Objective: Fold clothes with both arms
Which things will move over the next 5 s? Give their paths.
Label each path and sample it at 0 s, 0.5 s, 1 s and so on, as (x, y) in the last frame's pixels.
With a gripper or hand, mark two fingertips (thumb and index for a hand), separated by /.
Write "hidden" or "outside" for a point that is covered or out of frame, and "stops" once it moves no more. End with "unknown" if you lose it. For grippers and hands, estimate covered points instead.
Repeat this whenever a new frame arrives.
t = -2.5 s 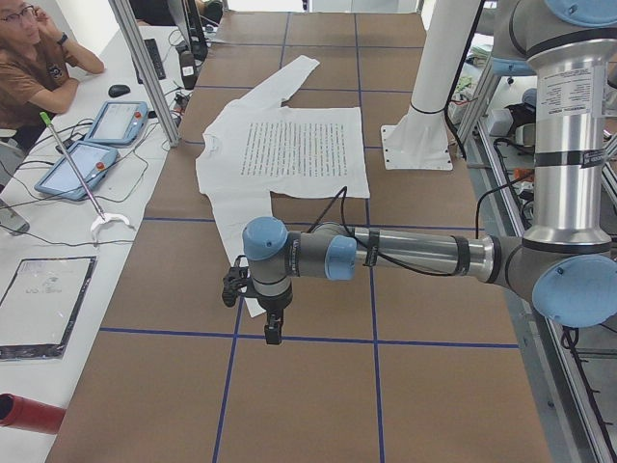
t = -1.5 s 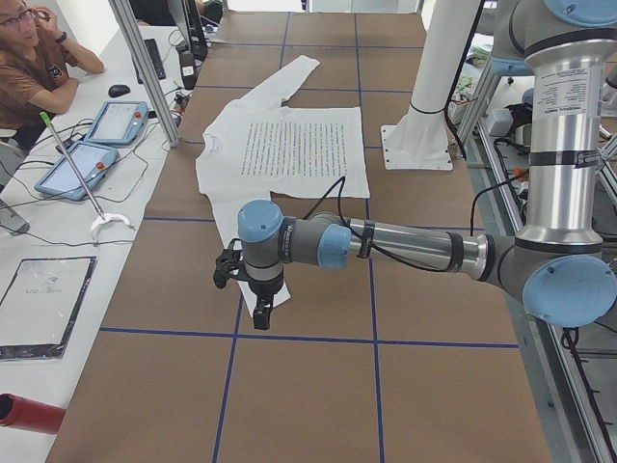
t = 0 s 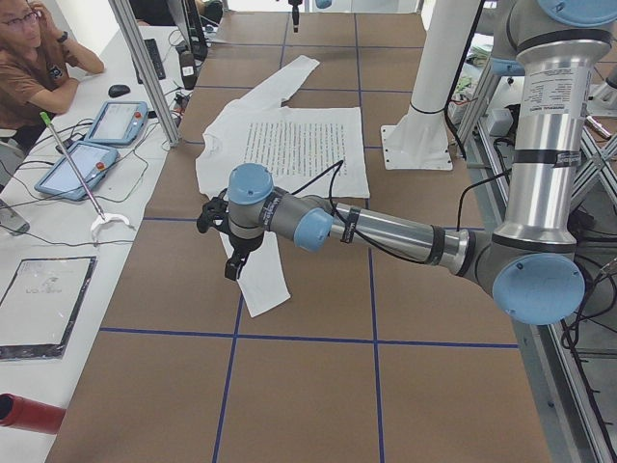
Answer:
person's hand: (39, 20)/(30, 5) (41, 23)/(33, 9) (53, 36)/(48, 31) (47, 28)/(41, 17) (43, 24)/(36, 10) (41, 24)/(33, 9) (40, 23)/(33, 9) stops
robot's left gripper: (236, 276)/(252, 248) (235, 272)/(250, 244) (235, 269)/(250, 241) (235, 268)/(250, 240) (235, 267)/(251, 239) (235, 265)/(251, 238) stops
robot's right gripper: (297, 33)/(297, 26) (296, 43)/(296, 35) (303, 50)/(301, 43) (307, 57)/(304, 49) (308, 60)/(305, 52) (309, 62)/(307, 54) (310, 63)/(308, 57) (308, 62)/(308, 60) (306, 60)/(306, 59) (301, 52)/(301, 52) (290, 49)/(290, 49)

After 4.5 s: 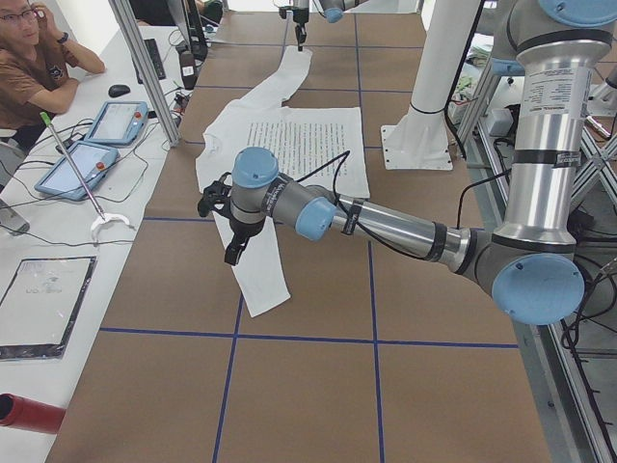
robot's left gripper: (235, 261)/(250, 234) (235, 261)/(250, 233) (235, 261)/(251, 234) (235, 264)/(251, 236) (238, 268)/(253, 240) (242, 274)/(257, 246) (245, 276)/(259, 247) (246, 277)/(260, 248) (246, 276)/(260, 248) (246, 277)/(260, 248) (258, 289)/(268, 259)
robot's right gripper: (301, 52)/(301, 52) (290, 49)/(290, 49) (278, 66)/(278, 66) (271, 79)/(271, 79) (266, 74)/(266, 74) (272, 96)/(272, 96) (274, 130)/(274, 130) (272, 153)/(271, 152) (271, 163)/(269, 158) (275, 162)/(272, 153) (277, 132)/(276, 121)

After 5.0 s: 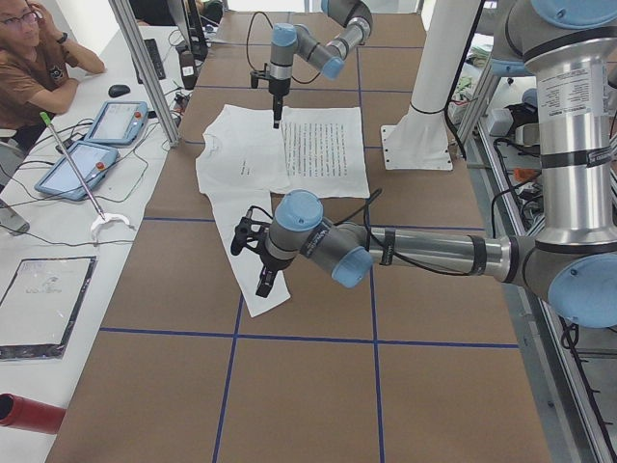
robot's left gripper: (260, 290)/(270, 260) (273, 288)/(278, 258) (274, 294)/(277, 265) (271, 305)/(273, 277) (273, 305)/(276, 279) (266, 308)/(269, 283) (265, 313)/(266, 288) (267, 316)/(267, 294) stops
robot's right gripper: (276, 129)/(276, 118) (269, 92)/(269, 80) (277, 68)/(275, 57) (286, 58)/(282, 47) (291, 55)/(287, 46) stops

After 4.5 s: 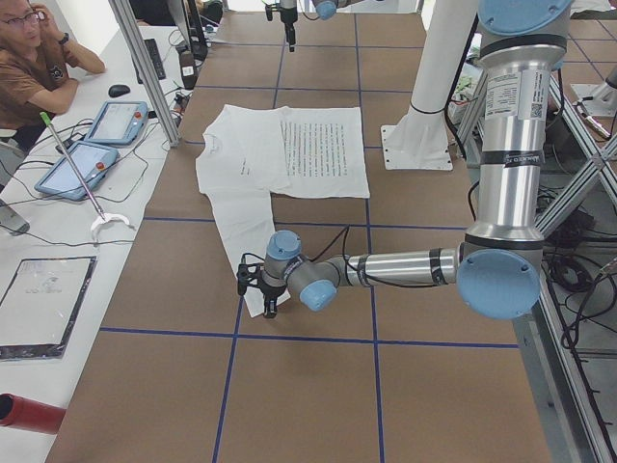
white long-sleeve printed shirt: (271, 176) (271, 176) (271, 176) (271, 176) (271, 176) (272, 173) (273, 168) (275, 163) (277, 158) (278, 153) (279, 148)
robot's left gripper: (267, 315)/(267, 298) (267, 315)/(267, 298) (267, 314)/(267, 298) (267, 313)/(267, 300) (267, 310)/(267, 299) (266, 296)/(266, 296) (264, 270)/(264, 269) (246, 207)/(246, 207) (243, 148)/(243, 147) (248, 87)/(248, 87) (249, 66)/(249, 65)
robot's right gripper: (293, 52)/(290, 43) (293, 52)/(290, 43) (293, 52)/(290, 43) (293, 52)/(290, 43) (294, 51)/(291, 42) (293, 50)/(290, 41) (294, 49)/(291, 40) (300, 47)/(298, 38) stops

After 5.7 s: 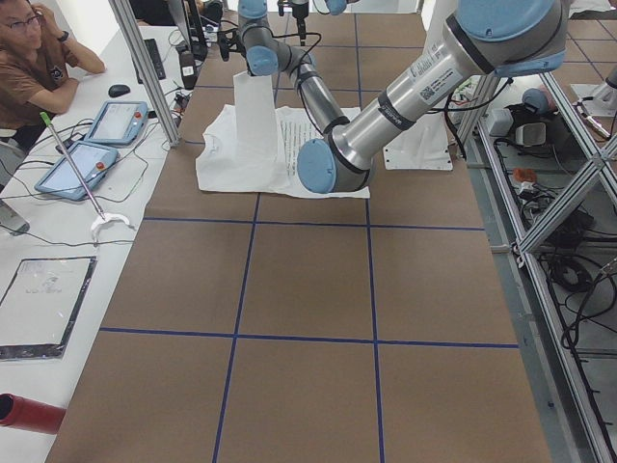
robot's left gripper: (251, 74)/(251, 73) (262, 81)/(262, 81) (276, 91)/(275, 91) (282, 97)/(282, 96) (284, 93)/(284, 92) (288, 94)/(283, 78) (294, 106)/(289, 84) (302, 120)/(298, 98) (310, 129)/(308, 107) (313, 132)/(311, 110) (314, 133)/(312, 111)
robot's right gripper: (304, 46)/(301, 37) (304, 47)/(302, 37) (304, 48)/(302, 38) (303, 48)/(301, 38) (301, 48)/(300, 39) (301, 49)/(300, 39) (300, 53)/(301, 44) (316, 72)/(315, 63) (337, 95)/(337, 85) (349, 107)/(348, 97) (352, 113)/(351, 103)

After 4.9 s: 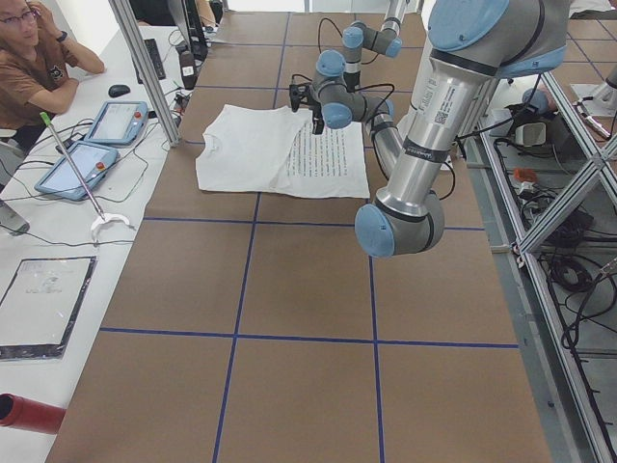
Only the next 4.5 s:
robot's left gripper: (314, 133)/(312, 111) (314, 133)/(312, 111) (314, 132)/(312, 110) (315, 131)/(312, 109) (315, 131)/(313, 109) (315, 130)/(313, 108) (315, 129)/(313, 107) (315, 130)/(313, 108) (321, 151)/(317, 130) (343, 183)/(339, 163)

